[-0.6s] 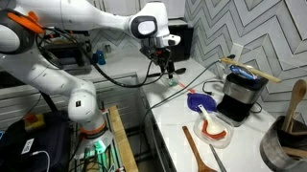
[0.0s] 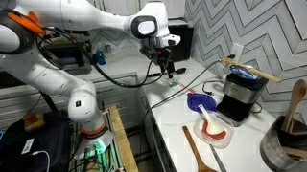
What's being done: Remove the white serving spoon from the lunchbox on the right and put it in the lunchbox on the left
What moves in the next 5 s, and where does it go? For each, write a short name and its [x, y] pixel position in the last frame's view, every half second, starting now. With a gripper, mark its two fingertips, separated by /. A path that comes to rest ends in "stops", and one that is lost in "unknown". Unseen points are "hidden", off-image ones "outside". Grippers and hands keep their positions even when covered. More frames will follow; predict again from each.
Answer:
gripper: [171, 78]/[164, 73] [171, 78]/[164, 73] [191, 81]/[183, 76] [206, 106]/[192, 98] [206, 110]/[192, 101] [207, 131]/[195, 117] [210, 132]/[198, 118] [201, 125]/[192, 109] [211, 127]/[201, 110] [220, 136]/[210, 119] [218, 135]/[213, 125]

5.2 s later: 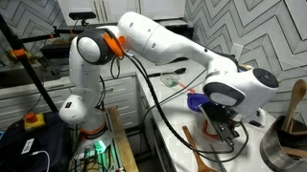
white serving spoon: [211, 122] [211, 120] [205, 109] [195, 100] [184, 93] [172, 86] [164, 80] [160, 75] [158, 71] [161, 73] [164, 76]
gripper: [220, 136]/[213, 125] [218, 133]/[216, 129] [214, 122]/[214, 121] [197, 107]/[197, 107] [197, 107]/[197, 106] [181, 95]/[180, 94] [167, 82]/[166, 82] [166, 81]/[166, 81] [164, 73]/[164, 72] [167, 75]/[167, 75] [172, 73]/[172, 73]

